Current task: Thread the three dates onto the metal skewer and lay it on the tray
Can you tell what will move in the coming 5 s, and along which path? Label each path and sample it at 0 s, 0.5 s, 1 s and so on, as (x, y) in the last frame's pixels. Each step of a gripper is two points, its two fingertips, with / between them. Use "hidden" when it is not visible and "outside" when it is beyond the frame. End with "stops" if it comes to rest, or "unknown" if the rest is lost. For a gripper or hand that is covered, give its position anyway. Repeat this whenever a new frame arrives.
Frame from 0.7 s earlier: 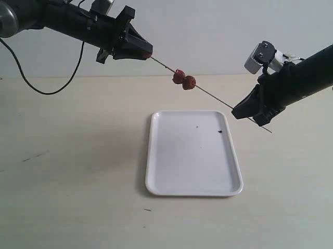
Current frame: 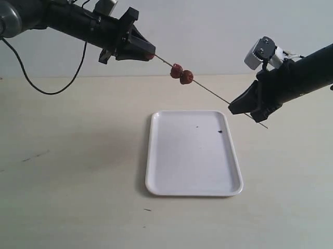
thin metal skewer: (208, 89) (209, 87) (210, 86) (224, 66) (202, 108) (192, 144) (189, 153) stops
red date: (186, 77) (189, 73) (190, 70) (213, 51) (196, 92) (188, 126) (184, 134) (181, 135) (182, 135) stops
red date: (176, 71) (179, 67) (180, 64) (206, 45) (191, 86) (185, 120) (182, 127) (179, 128) (180, 128) stops
red date: (149, 54) (163, 57) (174, 60) (202, 38) (188, 80) (184, 114) (182, 121) (178, 122) (180, 122) stops
robot's left gripper: (151, 58)/(157, 52) (165, 57)/(171, 51) (177, 63)/(186, 55) (142, 55)/(153, 43) (109, 80)/(109, 80) (58, 87)/(58, 87) (70, 86)/(71, 86) (43, 54)/(44, 54) outside outside outside
robot's right gripper: (229, 111)/(229, 110) (226, 108)/(227, 108) (225, 106)/(225, 106) (233, 96)/(233, 95) (207, 137)/(208, 137) (187, 162)/(188, 162) (182, 166)/(207, 171) (180, 139)/(209, 142) (236, 86)/(241, 85) outside outside

